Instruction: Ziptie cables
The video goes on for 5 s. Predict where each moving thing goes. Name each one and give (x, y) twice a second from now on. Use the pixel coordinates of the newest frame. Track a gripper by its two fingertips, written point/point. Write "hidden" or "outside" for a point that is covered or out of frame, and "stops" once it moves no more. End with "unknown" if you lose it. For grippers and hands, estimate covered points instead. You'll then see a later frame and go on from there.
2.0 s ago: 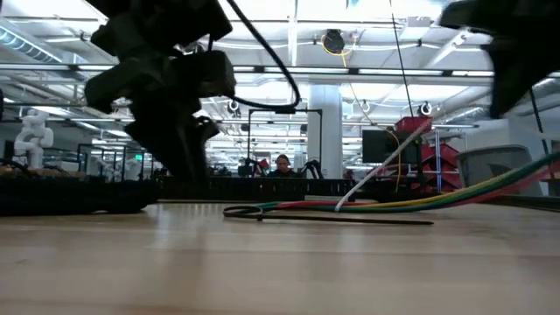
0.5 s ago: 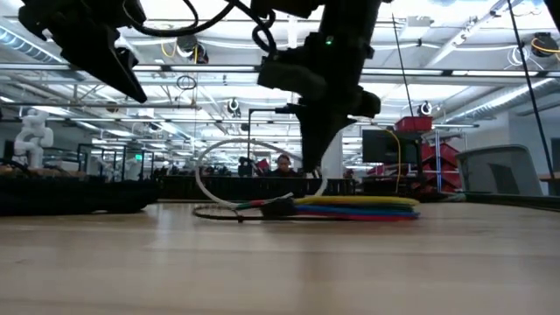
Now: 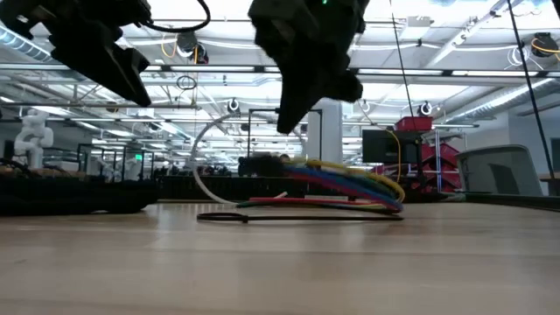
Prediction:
multicolored cable bundle: (319, 180) (304, 194) (294, 204) stops
robot's left gripper: (147, 104)/(133, 97) (140, 102)/(126, 94) (140, 102)/(125, 95) (140, 102)/(125, 95) (139, 102)/(124, 94) (125, 93)/(105, 83) (145, 169)/(134, 157) (179, 166)/(175, 151) (200, 205)/(201, 199) (209, 219)/(210, 218) (202, 220)/(201, 220)
robot's right gripper: (284, 135)/(284, 135) (255, 158)/(255, 158) (251, 158)/(257, 161) (244, 155)/(263, 164) (210, 133)/(234, 148) (193, 74)/(212, 90) (299, 32)/(311, 33) outside outside stops

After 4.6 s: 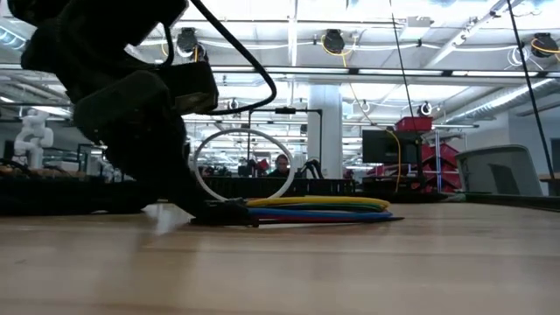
multicolored cable bundle: (300, 206) (294, 206) (285, 207) (277, 207) stops
black zip tie: (279, 221) (271, 222) (259, 223) (245, 221) (239, 215) stops
robot's left gripper: (203, 221)/(202, 221) (202, 220)/(201, 220) (194, 219)/(194, 219) (193, 175)/(193, 175) (193, 147)/(193, 147) (148, 187)/(148, 187) (151, 204)/(151, 204) (141, 214)/(141, 214) (140, 214)/(140, 214) (151, 203)/(151, 203) (158, 184)/(158, 184)
robot's right gripper: outside outside outside outside outside outside outside outside (419, 13)/(426, 17) (557, 115)/(557, 115) outside

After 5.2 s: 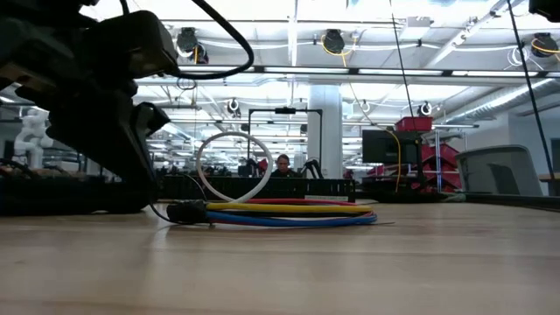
black zip tie: (236, 213) (236, 212) (246, 209) stops
robot's left gripper: (153, 187)/(153, 187) (158, 183)/(158, 183) (141, 198)/(141, 198) (112, 198)/(112, 198) (79, 184)/(79, 184) (73, 188)/(73, 188) (83, 190)/(83, 190) (145, 208)/(145, 208) (181, 208)/(181, 208) (198, 199)/(198, 199) (193, 232)/(193, 232)
robot's right gripper: outside outside (534, 140)/(534, 140) (364, 229)/(364, 229) (226, 192)/(226, 192) (183, 232)/(183, 233) (211, 223)/(211, 223) (210, 221)/(210, 221) (211, 218)/(211, 218) (205, 215)/(205, 215) (205, 214)/(205, 214)

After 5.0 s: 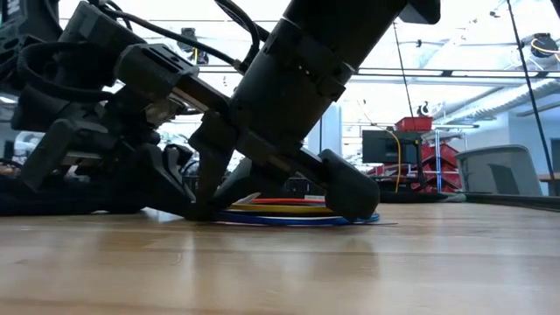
multicolored cable bundle: (283, 208) (288, 207) (292, 207) (296, 206) (296, 206) (296, 206) (297, 206) (297, 206) (294, 202) (291, 197) (292, 196)
black zip tie: (250, 209) (258, 209) (267, 208) (275, 207) (275, 207) (275, 207) (275, 207) (275, 208) (273, 211) stops
robot's left gripper: (193, 232)/(193, 232) (186, 239)/(186, 239) (170, 245)/(170, 245) (172, 239)/(172, 239) (166, 224)/(166, 224) (165, 226)/(165, 226) (164, 226)/(164, 226) (164, 226)/(164, 226) (164, 226)/(164, 226) (182, 213)/(182, 213) (219, 209)/(219, 209)
robot's right gripper: (205, 214)/(205, 214) (214, 214)/(214, 214) (234, 188)/(234, 188) (224, 145)/(225, 146) (225, 157)/(260, 166) (238, 183)/(271, 187) (237, 208)/(268, 207) (255, 228)/(261, 227) (228, 207)/(231, 207) (215, 190)/(217, 190) (214, 187)/(217, 188)

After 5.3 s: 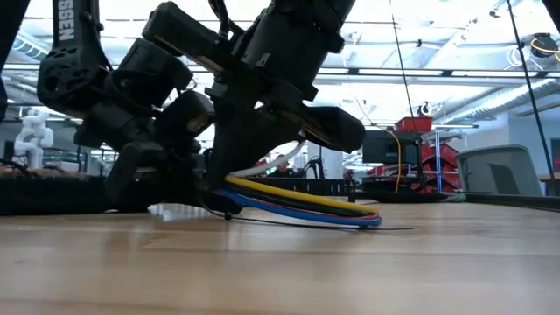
multicolored cable bundle: (293, 197) (311, 203) (311, 210) (313, 211) (318, 211) (319, 210) (317, 208) (319, 208) stops
black zip tie: (274, 216) (287, 219) (294, 220) (299, 220) (305, 220) (305, 219) (293, 216) (297, 216) (311, 217) (327, 218) (325, 219)
robot's left gripper: (237, 216)/(237, 216) (228, 220)/(228, 220) (233, 198)/(233, 198) (240, 178)/(240, 178) (229, 198)/(229, 198) (223, 199)/(223, 199) (212, 199)/(212, 199) (207, 192)/(207, 192) (202, 201)/(202, 201) (193, 193)/(193, 193) (203, 156)/(203, 156)
robot's right gripper: (218, 189)/(221, 190) (241, 197)/(243, 198) (245, 205)/(247, 206) (242, 213)/(245, 214) (243, 213)/(246, 213) (248, 212)/(251, 212) (258, 211)/(260, 211) (243, 203)/(245, 203) (228, 200)/(260, 208) (264, 209)/(270, 210) (233, 158)/(265, 168)

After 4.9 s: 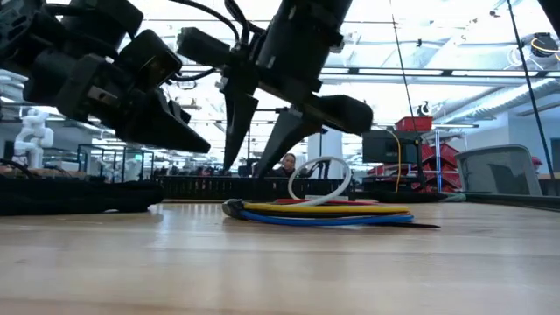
multicolored cable bundle: (322, 209) (322, 209) (322, 209) (328, 209) (346, 199) (363, 188) (370, 187) (379, 184) (382, 184) (379, 173) (375, 160)
black zip tie: (325, 219) (325, 219) (325, 219) (331, 219) (346, 220) (357, 222) (357, 222) (357, 222) (357, 222) (366, 223) (377, 223)
robot's left gripper: (206, 151)/(206, 151) (202, 151)/(202, 151) (203, 156)/(203, 156) (204, 158)/(204, 158) (204, 161)/(204, 161) (225, 161)/(225, 161) (253, 177)/(253, 177) (258, 191)/(258, 191) (259, 193)/(259, 193) (260, 198)/(260, 198) (258, 226)/(258, 226)
robot's right gripper: (232, 168)/(260, 177) (269, 127)/(307, 144) (233, 185)/(280, 197) (279, 259)/(297, 256) (292, 194)/(295, 195) (294, 184)/(296, 185) (294, 176)/(297, 176) (303, 167)/(306, 168) (313, 169)/(315, 169) (313, 169)/(315, 169) (305, 133)/(307, 133)

